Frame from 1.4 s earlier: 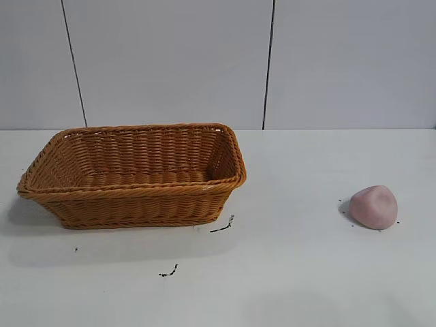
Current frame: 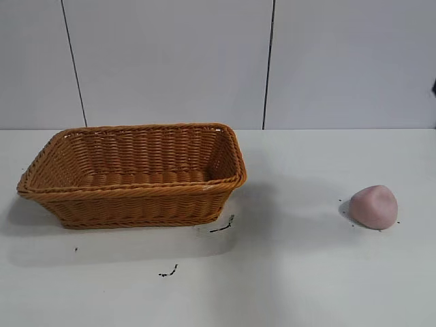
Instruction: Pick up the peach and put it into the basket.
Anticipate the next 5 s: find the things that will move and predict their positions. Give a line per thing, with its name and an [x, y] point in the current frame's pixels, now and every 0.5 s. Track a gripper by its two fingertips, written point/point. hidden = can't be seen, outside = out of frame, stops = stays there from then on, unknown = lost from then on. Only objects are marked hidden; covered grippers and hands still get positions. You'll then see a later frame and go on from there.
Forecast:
pink peach: [373, 207] [373, 207] [373, 207] [373, 145] [372, 63] [238, 29] [155, 95] [150, 163] [149, 187] stops
black robot gripper: outside [372, 165]/[420, 167] [357, 203]/[405, 205] [363, 148]/[394, 145] [371, 67]/[383, 60] [238, 30]/[250, 22] [156, 100]/[165, 92] [147, 164]/[160, 154] [136, 137]/[195, 122] [229, 101]/[286, 93] [322, 64]/[378, 64]

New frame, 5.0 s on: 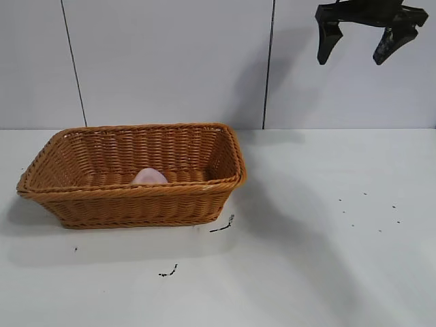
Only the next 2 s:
black robot gripper: [322, 64]/[378, 64] [364, 18]/[433, 20] outside outside outside

